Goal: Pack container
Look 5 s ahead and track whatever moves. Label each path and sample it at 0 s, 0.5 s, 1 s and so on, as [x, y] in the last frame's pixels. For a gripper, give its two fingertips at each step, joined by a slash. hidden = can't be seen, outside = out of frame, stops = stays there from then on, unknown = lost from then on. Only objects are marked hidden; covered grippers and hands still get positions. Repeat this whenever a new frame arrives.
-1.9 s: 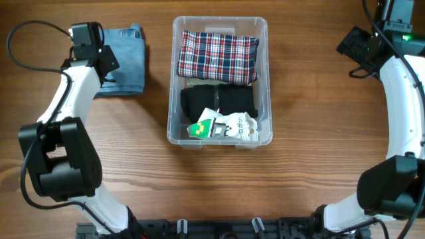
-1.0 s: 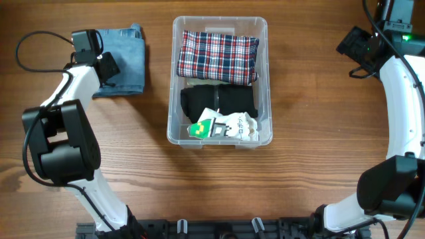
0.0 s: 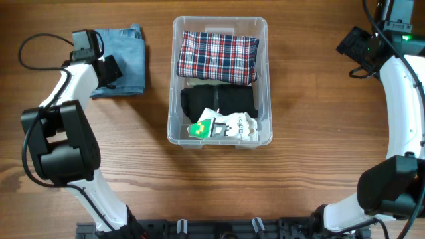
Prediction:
folded blue jeans: [119, 62] [122, 63] [126, 64] [127, 64] [127, 64] [127, 64] [127, 64] [124, 50] [120, 35] [144, 44] [200, 70]
robot's left gripper: [110, 75]/[110, 75] [118, 76]/[118, 76] [133, 69]/[133, 69] [71, 58]/[88, 40] [80, 82]/[101, 64] [97, 85]/[114, 69] [108, 79]/[122, 65] [123, 78]/[123, 77] [110, 56]/[111, 55] [138, 40]/[139, 39] [193, 68]/[194, 66]

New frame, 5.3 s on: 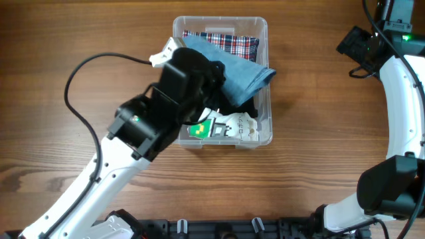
folded blue jeans: [226, 72] [224, 79] [224, 78] [224, 83] [223, 94] [223, 104] stops
robot's left gripper: [217, 68]/[218, 66] [224, 76]/[225, 74] [228, 84]/[245, 55] [232, 78]/[251, 48] [227, 67]/[240, 52] [233, 79]/[233, 79] [236, 96]/[236, 96] [240, 91]/[241, 91] [189, 98]/[216, 92] [146, 108]/[176, 100] [83, 144]/[115, 135]

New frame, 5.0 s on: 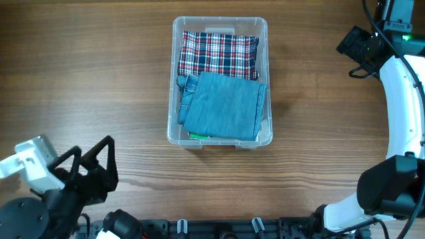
robot's left gripper: [83, 144]/[115, 135] [77, 145]/[119, 135] [77, 150]/[119, 140] [74, 159]/[114, 144] [91, 139]/[133, 138] [108, 127]/[148, 132] [106, 123]/[147, 128] [114, 119]/[151, 123] [113, 122]/[149, 124] [109, 126]/[145, 126] [105, 122]/[143, 122]

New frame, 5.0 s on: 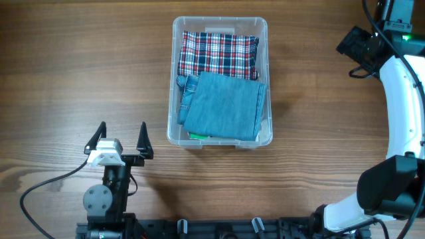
robot's right gripper: [348, 46]/[380, 66] [348, 46]/[380, 65] [348, 46]/[380, 66] [348, 46]/[380, 66] [348, 46]/[380, 66] [350, 44]/[383, 64] [387, 28]/outside [372, 74]/[407, 96] [342, 104]/[377, 113] [325, 113]/[360, 116] [312, 116]/[349, 117]

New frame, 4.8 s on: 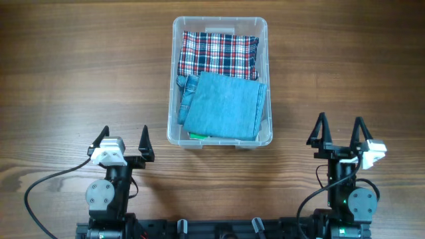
robot's right gripper: [319, 114]/[355, 117] [306, 120]/[342, 120] stops

